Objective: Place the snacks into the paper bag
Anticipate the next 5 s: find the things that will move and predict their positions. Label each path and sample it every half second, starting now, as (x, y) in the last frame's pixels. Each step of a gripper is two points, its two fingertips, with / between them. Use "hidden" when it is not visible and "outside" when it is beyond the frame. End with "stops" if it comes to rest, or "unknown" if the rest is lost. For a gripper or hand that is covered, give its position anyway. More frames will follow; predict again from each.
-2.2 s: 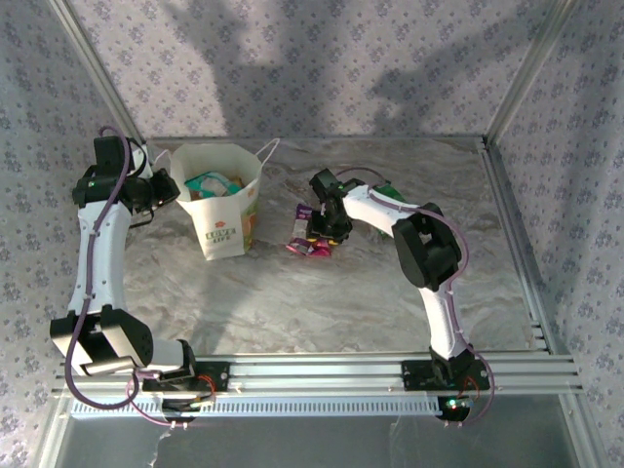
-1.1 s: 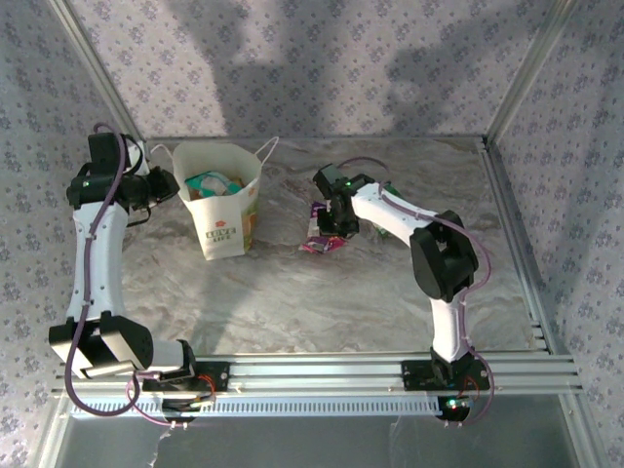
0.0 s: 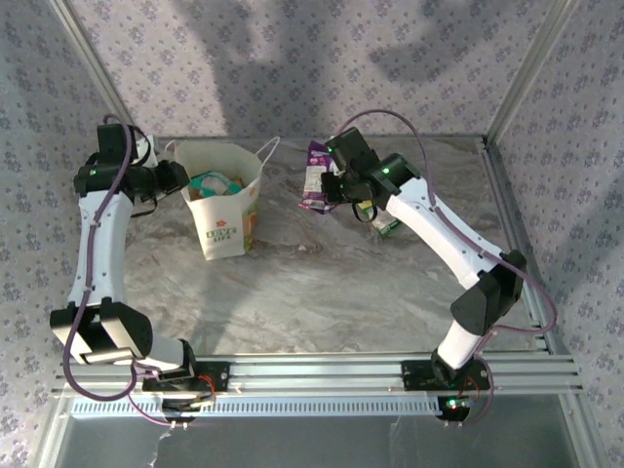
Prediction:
purple snack packet: (321, 177) (307, 161) (282, 146) (251, 136) (234, 137) (227, 144) (222, 146) (218, 152) (215, 171) (215, 188) (215, 188)
robot's right gripper: (330, 190)/(333, 190) (318, 175)/(322, 174) (295, 159)/(299, 158) (263, 152)/(267, 151) (240, 153)/(244, 151) (237, 157)/(240, 155) (234, 161)/(238, 160) (226, 163)/(230, 162) (221, 173)/(228, 171) (214, 174)/(229, 171) (221, 165)/(236, 161)

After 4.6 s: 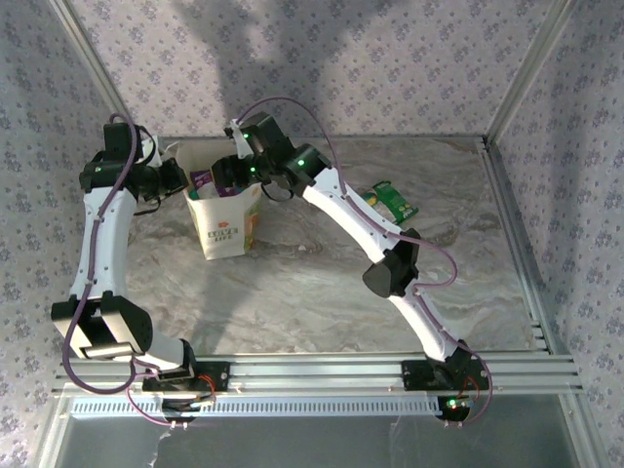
robot's left gripper: (182, 184)/(185, 182) (181, 185)/(183, 184) (177, 189)/(180, 187) (175, 189)/(178, 188) stops
robot's right gripper: (216, 174)/(231, 171) (221, 164)/(236, 159) (235, 171)/(251, 165) (280, 180)/(300, 172) (334, 192)/(356, 190) (368, 201)/(392, 205) (397, 220)/(420, 232) (400, 220)/(421, 235) (394, 222)/(412, 238) (387, 219)/(404, 234) (384, 216)/(400, 230)

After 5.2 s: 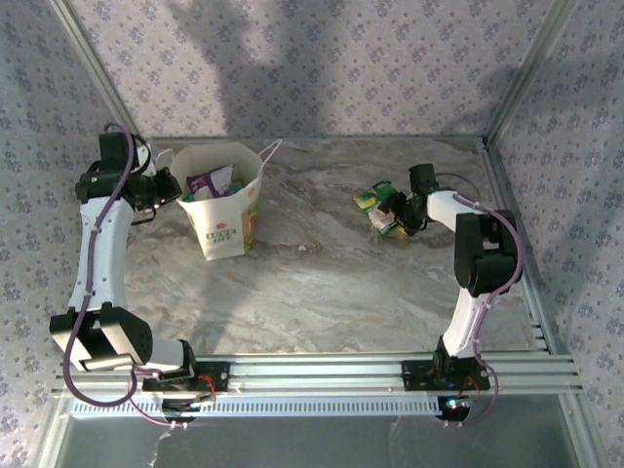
green snack packet: (384, 208) (384, 207) (382, 204) (380, 208) (379, 216) (377, 221) (373, 213) (369, 205) (358, 193) (335, 175) (313, 157)
robot's right gripper: (383, 212)/(399, 226) (385, 213)/(397, 225) (386, 212)/(392, 218) (386, 215)/(391, 218) (387, 224)/(390, 227) (388, 231)/(391, 232) (387, 226)/(390, 227) (383, 216)/(386, 217) (377, 208)/(379, 208) (358, 186)/(360, 186) (334, 169)/(336, 168)

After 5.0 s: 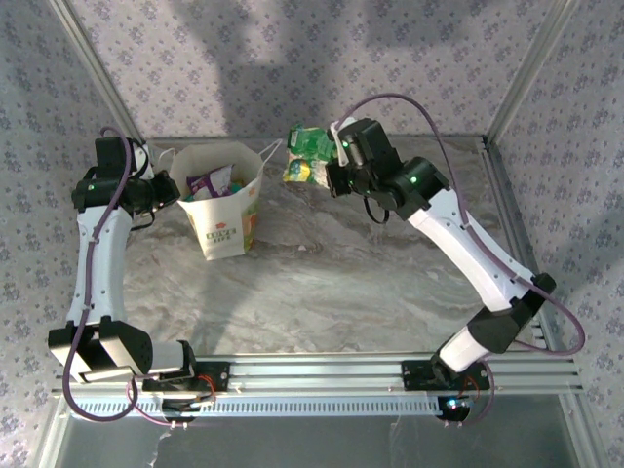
green snack packet: (313, 157) (299, 149) (269, 144) (247, 146) (231, 152) (214, 158) (205, 160) (201, 161) (200, 159) (204, 164) (209, 175)
robot's right gripper: (334, 169)/(336, 168) (320, 159)/(322, 158) (291, 153)/(293, 152) (259, 152)/(261, 151) (247, 157)/(249, 156) (231, 166)/(233, 164) (223, 167)/(225, 166) (220, 169)/(221, 168) (217, 164)/(219, 163) (219, 164)/(221, 163) (216, 171)/(231, 161)

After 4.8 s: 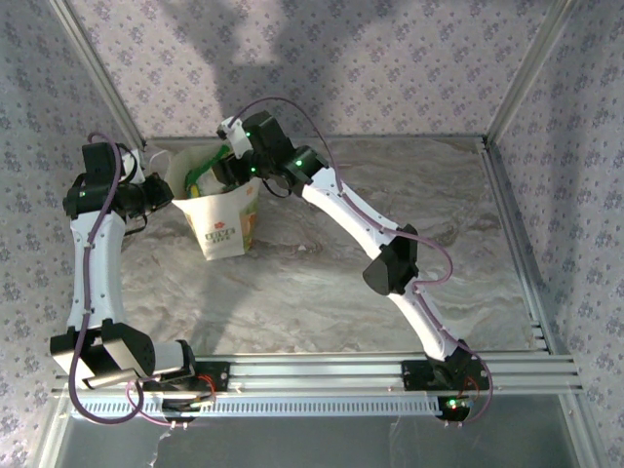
purple snack packet: hidden hidden (215, 192) hidden hidden hidden hidden (318, 171) (333, 187) stops
green snack packet: (210, 175) (209, 175) (209, 175) (209, 173) (210, 172) (211, 170) (243, 166) (299, 160) (318, 174) stops
white printed paper bag: (216, 199) (216, 199) (216, 199) (218, 198) (220, 196) (222, 194) (250, 194) (308, 182) (333, 198) stops
robot's left gripper: (165, 197)/(168, 195) (165, 197)/(168, 194) (164, 196)/(168, 194) (163, 196)/(168, 193) (160, 189)/(166, 185) (165, 169)/(167, 167) (204, 151)/(205, 150) (253, 155)/(255, 155) (261, 177)/(264, 177) (269, 160)/(275, 160) (263, 160)/(273, 161)
robot's right gripper: (216, 169)/(227, 161) (217, 167)/(231, 158) (237, 162)/(254, 153) (263, 150)/(281, 147) (257, 151)/(273, 150) (265, 149)/(266, 149) (278, 133)/(278, 133) (336, 126)/(337, 126) (362, 174)/(363, 174) (381, 158)/(383, 159) (391, 157)/(403, 159)

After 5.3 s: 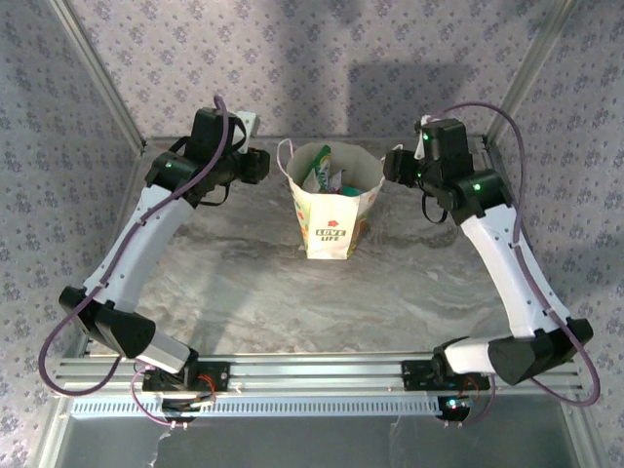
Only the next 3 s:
robot's left gripper: (251, 159)/(265, 161) (196, 185)/(222, 184) (169, 223)/(205, 216) (157, 238)/(192, 227) (168, 229)/(203, 223) stops
robot's right gripper: (392, 162)/(416, 165) (411, 189)/(452, 194) (429, 219)/(465, 230) (435, 228)/(470, 239) (429, 221)/(464, 229) (418, 224)/(452, 226) (416, 224)/(449, 226)

